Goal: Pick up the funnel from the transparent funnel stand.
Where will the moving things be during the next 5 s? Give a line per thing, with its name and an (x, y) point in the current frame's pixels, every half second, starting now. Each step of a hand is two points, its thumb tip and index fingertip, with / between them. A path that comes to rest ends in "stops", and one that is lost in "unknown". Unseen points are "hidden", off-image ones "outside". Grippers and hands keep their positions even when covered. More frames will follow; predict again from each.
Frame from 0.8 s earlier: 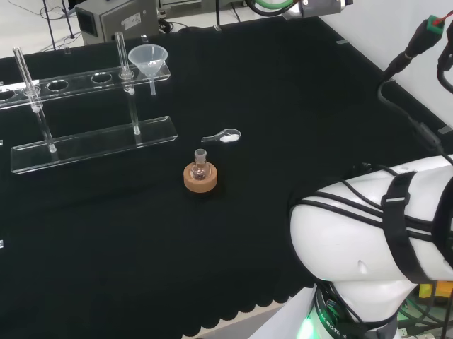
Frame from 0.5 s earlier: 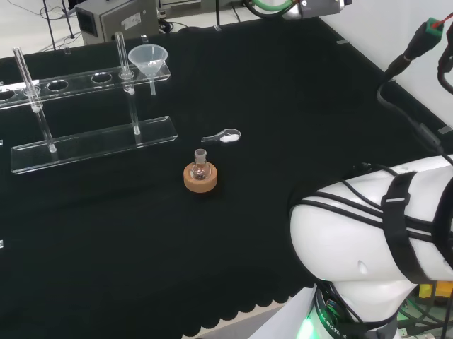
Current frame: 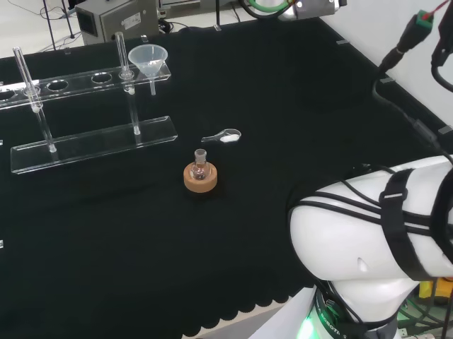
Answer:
robot hand: outside outside outside outside (153, 34)/(169, 17) (136, 50)/(152, 26) (133, 61)/(144, 36) (134, 67)/(141, 41) (134, 72)/(139, 46) (138, 73)/(139, 49) (143, 73)/(141, 52)

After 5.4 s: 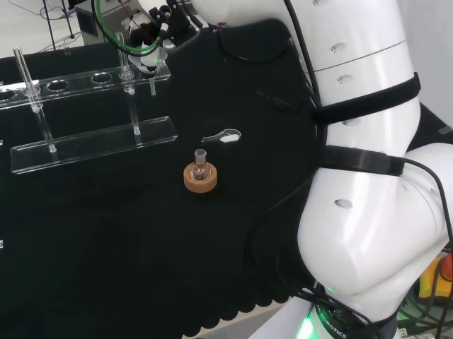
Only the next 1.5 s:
translucent plastic funnel: (149, 63) (151, 66) (149, 47) (145, 20)
robot hand: (147, 73)/(142, 55) (147, 75)/(144, 57) (145, 61)/(143, 41) (141, 35)/(139, 15)

